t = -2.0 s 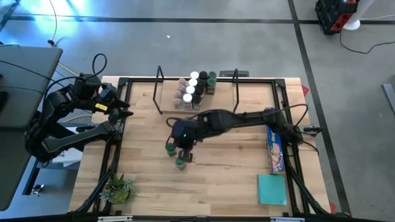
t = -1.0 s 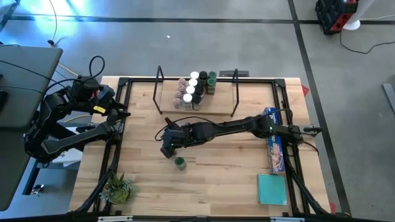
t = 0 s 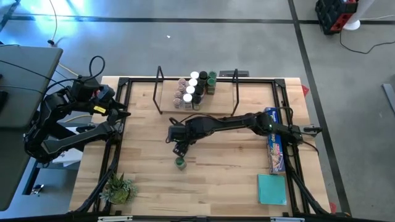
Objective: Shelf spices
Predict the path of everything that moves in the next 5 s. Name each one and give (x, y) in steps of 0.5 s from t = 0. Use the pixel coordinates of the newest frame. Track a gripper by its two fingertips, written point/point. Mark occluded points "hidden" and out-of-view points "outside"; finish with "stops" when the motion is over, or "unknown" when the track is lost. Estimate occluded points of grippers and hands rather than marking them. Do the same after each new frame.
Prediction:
robot's right gripper: (181, 146)/(188, 135) (185, 142)/(189, 136) (209, 103)/(210, 96) (210, 98)/(210, 92) (210, 97)/(210, 89) (209, 95)/(210, 88) (208, 97)/(210, 90) (208, 98)/(209, 90) (209, 95)/(211, 88) (210, 93)/(215, 87) (211, 97)/(215, 91)

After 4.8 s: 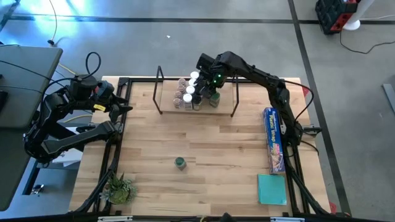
green-capped spice jar: (215, 101) (215, 101) (215, 101) (217, 103) (222, 108) stops
robot's right gripper: (210, 93)/(215, 87) (215, 92)/(217, 90) (215, 95)/(215, 95) (211, 95)/(211, 95) (211, 100)/(211, 100) (211, 107)/(213, 99) (212, 106)/(214, 97) (208, 101)/(212, 91) (215, 112)/(218, 104) (215, 108)/(219, 100) (213, 110)/(216, 103)

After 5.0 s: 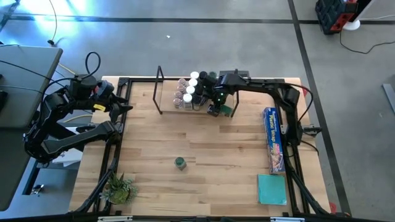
green-capped spice jar: (222, 109) (216, 106) (213, 106) (212, 107) (211, 106) (208, 106) (202, 106) (187, 106) (180, 96) (187, 83) (188, 85)
robot's left gripper: (128, 101)/(133, 108) (128, 101)/(133, 107) (128, 101)/(133, 107) (128, 101)/(133, 107) (128, 101)/(133, 107) (128, 101)/(133, 107) (128, 100)/(133, 106) (140, 84)/(141, 93) (167, 79)/(165, 90) (186, 88)/(185, 100) (193, 87)/(191, 100)
robot's right gripper: (213, 110)/(216, 103) (212, 108)/(214, 103) (204, 94)/(206, 91) (209, 110)/(210, 105) (209, 111)/(211, 101) (210, 113)/(212, 105) (213, 114)/(215, 108) (185, 110)/(187, 104) (178, 104)/(179, 97) (186, 89)/(186, 81) (187, 93)/(187, 84)

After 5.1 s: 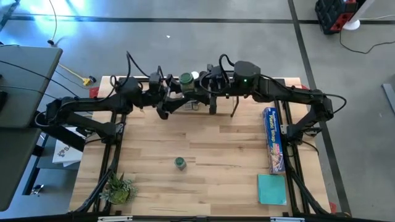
green-capped spice jar: (188, 86) (188, 85) (188, 86) (189, 93) (191, 97) (193, 98) (199, 99) (211, 101) (210, 102) (211, 99) (211, 98)
robot's left gripper: (192, 87)/(190, 99) (195, 90)/(194, 99) (195, 94)/(194, 102) (192, 97)/(192, 105) (192, 101)/(192, 109) (192, 102)/(192, 109) (180, 97)/(183, 108) (164, 93)/(168, 103) (166, 96)/(170, 106) stops
robot's right gripper: (186, 93)/(186, 85) (186, 92)/(186, 84) (186, 93)/(187, 83) (194, 88)/(194, 75) (190, 97)/(190, 84) (187, 96)/(187, 87) (204, 91)/(205, 83) (205, 102)/(206, 96) (205, 101)/(206, 95) (206, 98)/(208, 91) (204, 94)/(206, 86)

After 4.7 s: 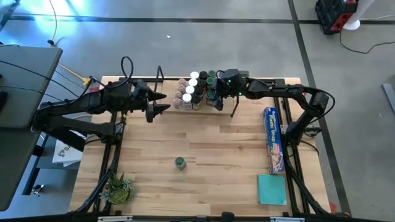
robot's left gripper: (166, 96)/(170, 106) (166, 96)/(170, 106) (166, 96)/(170, 106) (166, 96)/(170, 106) (166, 96)/(170, 106) (166, 96)/(170, 106) (166, 96)/(170, 105) (166, 96)/(170, 106) (166, 96)/(170, 106) (166, 96)/(170, 106) (151, 101)/(154, 110)
robot's right gripper: (206, 98)/(208, 90) (207, 93)/(209, 85) (217, 107)/(218, 106) (213, 103)/(213, 103) (213, 96)/(213, 96) (213, 96)/(213, 96) (205, 89)/(205, 89) (208, 91)/(208, 91) (209, 89)/(209, 89) (208, 84)/(208, 84) (190, 132)/(190, 132)

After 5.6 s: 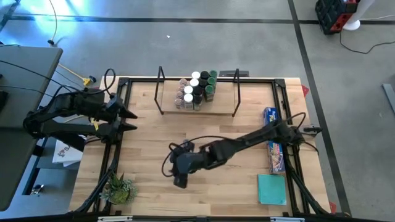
robot's left gripper: (138, 117)/(138, 128) (135, 120)/(136, 130) (135, 120)/(136, 129) (135, 120)/(135, 130) (135, 120)/(135, 130) (137, 117)/(137, 127) (137, 112)/(139, 121) (138, 110)/(140, 118) stops
robot's right gripper: (170, 170)/(172, 159) (174, 165)/(181, 157) (174, 163)/(181, 153) (177, 165)/(184, 156) (182, 153)/(186, 146) (206, 113)/(205, 105) (210, 112)/(209, 105) (211, 108)/(210, 102) (210, 106)/(210, 98) (209, 102)/(209, 94) (211, 100)/(211, 91)

